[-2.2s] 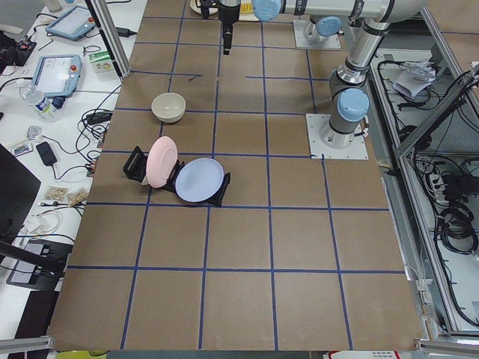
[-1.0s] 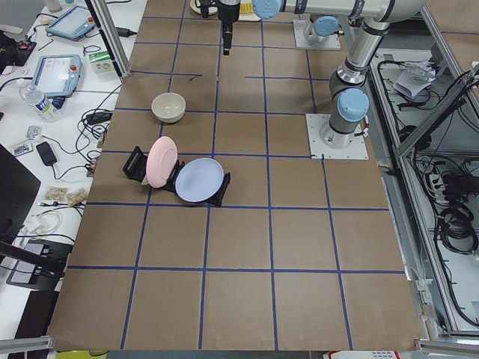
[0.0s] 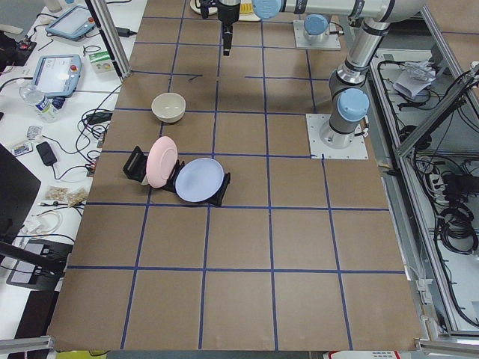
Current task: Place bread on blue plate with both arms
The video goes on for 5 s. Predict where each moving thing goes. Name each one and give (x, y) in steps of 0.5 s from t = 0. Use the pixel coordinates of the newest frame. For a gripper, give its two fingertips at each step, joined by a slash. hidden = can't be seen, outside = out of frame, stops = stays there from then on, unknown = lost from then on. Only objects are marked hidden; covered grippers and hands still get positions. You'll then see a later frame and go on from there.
blue plate: (200, 179) (200, 179) (200, 179) (200, 179) (200, 179) (200, 179) (200, 179) (200, 179) (203, 174) (210, 160) (217, 145)
left gripper: (226, 56)/(227, 52) (225, 64)/(226, 59) (224, 72)/(226, 67) (222, 92)/(225, 86) (219, 140)/(224, 135) (216, 181)/(223, 177) (216, 189)/(221, 185) (215, 196)/(220, 193) (217, 195)/(221, 192) (223, 180)/(227, 177) (229, 165)/(232, 162)

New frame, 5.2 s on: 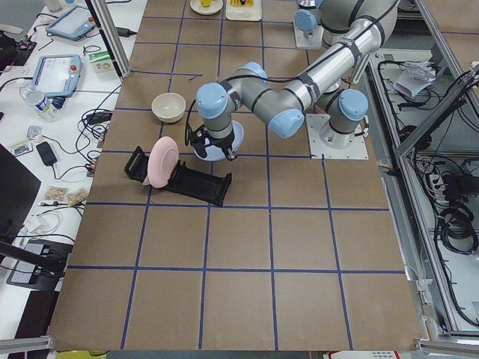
blue plate: (219, 141) (219, 104) (218, 67) (220, 54) (225, 62) (230, 70) stops
yellow ridged bread: (242, 2) hidden hidden hidden hidden (216, 5) (218, 24) (220, 44) (225, 58) (228, 64) (229, 67)
left gripper: (231, 160)/(234, 157) (225, 122)/(227, 119) (219, 83)/(220, 81) (217, 70)/(217, 67) (218, 77)/(218, 74) (219, 84)/(219, 81) (219, 78)/(218, 74) (220, 69)/(218, 65) (225, 59)/(224, 55) stops
right gripper: (242, 4)/(242, 1) outside outside outside outside (219, 9)/(219, 4) (220, 27)/(220, 22) (222, 48)/(222, 42) (227, 61)/(226, 56) (229, 68)/(228, 63) (229, 67)/(228, 61)

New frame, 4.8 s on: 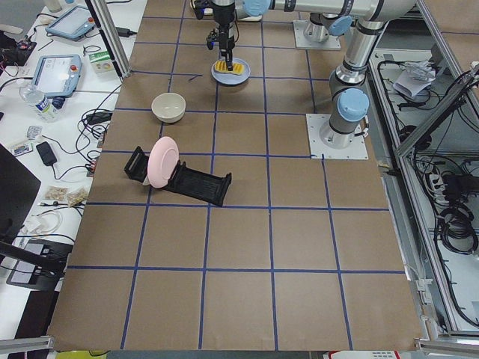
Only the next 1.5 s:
right gripper: (230, 71)/(229, 65) (228, 63)/(228, 57) (227, 55)/(226, 50) (226, 49)/(225, 44)

